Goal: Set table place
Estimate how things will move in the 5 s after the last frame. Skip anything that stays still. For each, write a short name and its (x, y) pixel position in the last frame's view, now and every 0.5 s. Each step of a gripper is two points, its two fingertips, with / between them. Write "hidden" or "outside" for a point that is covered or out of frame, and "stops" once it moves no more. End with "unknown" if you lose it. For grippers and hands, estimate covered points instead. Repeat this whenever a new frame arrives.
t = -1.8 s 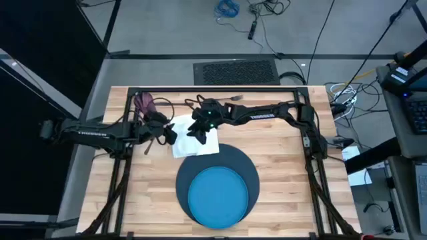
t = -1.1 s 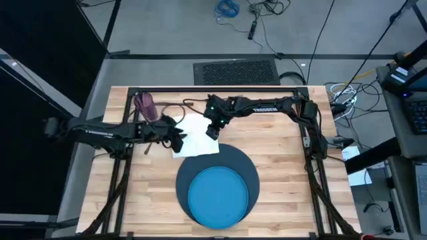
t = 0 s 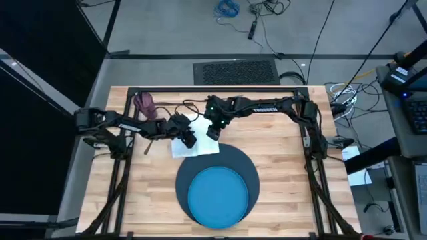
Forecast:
white napkin: (194, 135) (194, 135) (192, 134) (189, 133) (189, 133) (192, 133) (198, 131) (202, 129) stops
left gripper: (194, 135)/(193, 131) (189, 134)/(187, 131) (184, 133)/(182, 129) (180, 132)/(179, 128) (179, 132)/(178, 128) (179, 132)/(178, 128) (179, 133)/(178, 129) (181, 135)/(179, 131) (185, 137)/(183, 131) (189, 135)/(189, 130) (186, 147)/(184, 140)
right gripper: (209, 133)/(207, 126) (209, 133)/(207, 126) (209, 133)/(207, 126) (209, 134)/(207, 127) (208, 134)/(206, 129) (209, 135)/(208, 130) (214, 134)/(213, 129) (221, 128)/(220, 122) (225, 116)/(223, 110) (225, 102)/(223, 97) (224, 107)/(222, 101)

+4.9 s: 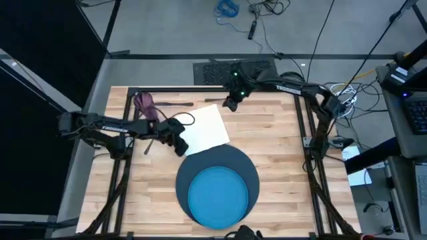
left gripper: (186, 146)/(184, 139) (185, 150)/(184, 143) (185, 155)/(183, 148) (185, 156)/(183, 149) (186, 156)/(184, 150) (186, 157)/(184, 151) (186, 157)/(184, 151) (189, 154)/(186, 149) (190, 151)/(186, 146) stops
right gripper: (225, 107)/(223, 101) (222, 108)/(221, 102) (218, 109)/(218, 103) (217, 111)/(217, 105) (216, 114)/(216, 107) (216, 115)/(215, 108) (216, 113)/(215, 110) (213, 116)/(212, 113) (205, 119)/(205, 116) (195, 122)/(195, 120) (189, 124)/(188, 122)

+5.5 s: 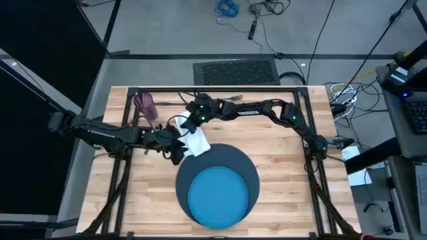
left gripper: (188, 149)/(185, 145) (188, 149)/(185, 144) (192, 150)/(189, 145) (197, 151)/(192, 145) (199, 153)/(195, 145) (202, 157)/(199, 145) (204, 158)/(201, 146) (204, 158)/(201, 146) (204, 157)/(201, 147) (203, 156)/(201, 148) (202, 153)/(201, 150)
right gripper: (181, 127)/(180, 125) (183, 121)/(182, 119) (202, 112)/(201, 107) (220, 102)/(220, 95) (224, 100)/(224, 93) stops

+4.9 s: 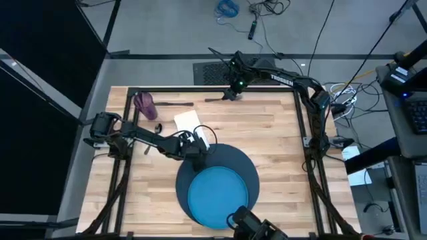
white napkin: (192, 134) (191, 133) (190, 135) (188, 138) (187, 139) stops
left gripper: (202, 153)/(201, 150) (202, 153)/(200, 149) (197, 155)/(197, 151) (193, 157)/(193, 153) (192, 160)/(192, 154) (190, 163)/(191, 154) (188, 165)/(189, 153) (186, 166)/(187, 152) (187, 164)/(187, 152) (187, 161)/(187, 155) (183, 158)/(183, 155)

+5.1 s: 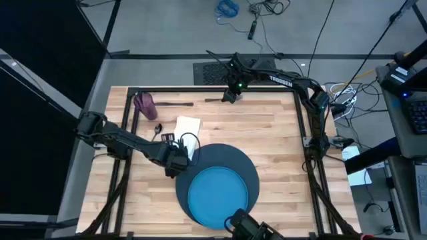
left gripper: (181, 158)/(182, 155) (178, 157)/(179, 154) (175, 157)/(176, 154) (173, 157)/(174, 153) (171, 157)/(172, 153) (176, 155)/(177, 143) (173, 143)/(172, 131) (163, 144)/(161, 133) (164, 150)/(162, 139) (166, 154)/(164, 143) (167, 155)/(165, 146)

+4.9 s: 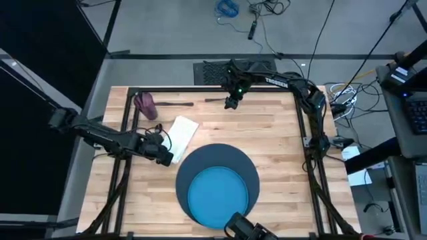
white napkin: (177, 139) (177, 139) (178, 139) (178, 138) (177, 138) (175, 138) (175, 138) (175, 139) (173, 153) (169, 164) (167, 168)
left gripper: (167, 155)/(165, 145) (167, 154)/(165, 148) (167, 153)/(165, 148) (166, 151)/(164, 147) (164, 150)/(163, 147) (163, 151)/(162, 146) (168, 153)/(165, 145) (169, 156)/(167, 151) (167, 170)/(165, 165) (165, 175)/(163, 169) (169, 171)/(167, 163)

